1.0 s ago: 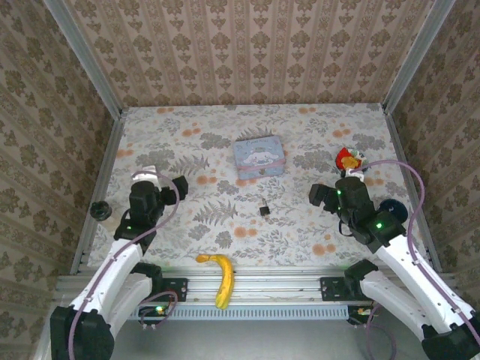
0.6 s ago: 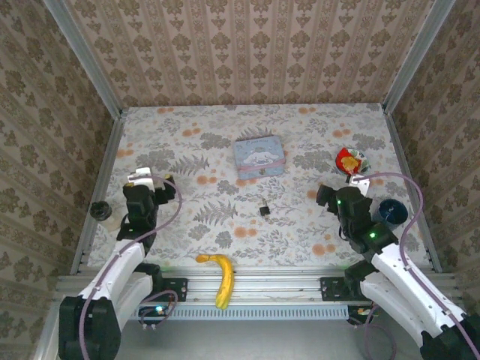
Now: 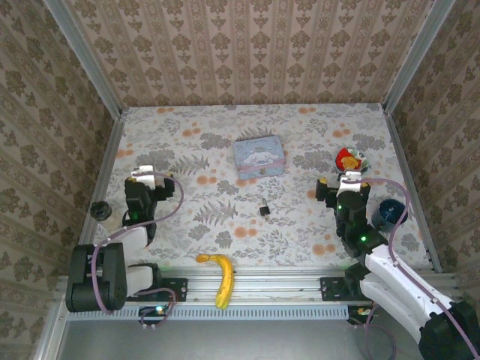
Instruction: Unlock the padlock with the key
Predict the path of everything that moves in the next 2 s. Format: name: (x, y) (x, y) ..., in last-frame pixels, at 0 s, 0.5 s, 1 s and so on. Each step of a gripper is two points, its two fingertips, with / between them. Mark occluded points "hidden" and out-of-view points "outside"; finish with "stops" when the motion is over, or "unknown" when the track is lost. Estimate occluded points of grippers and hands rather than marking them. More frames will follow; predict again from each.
robot's left gripper: (139, 176)/(166, 174) (148, 173)/(174, 175) (146, 168)/(172, 169) (150, 167)/(175, 170) (151, 167)/(176, 170)
robot's right gripper: (326, 178)/(356, 181) (333, 176)/(362, 179) (333, 174)/(360, 177) (331, 167)/(358, 171) (317, 165)/(342, 163)

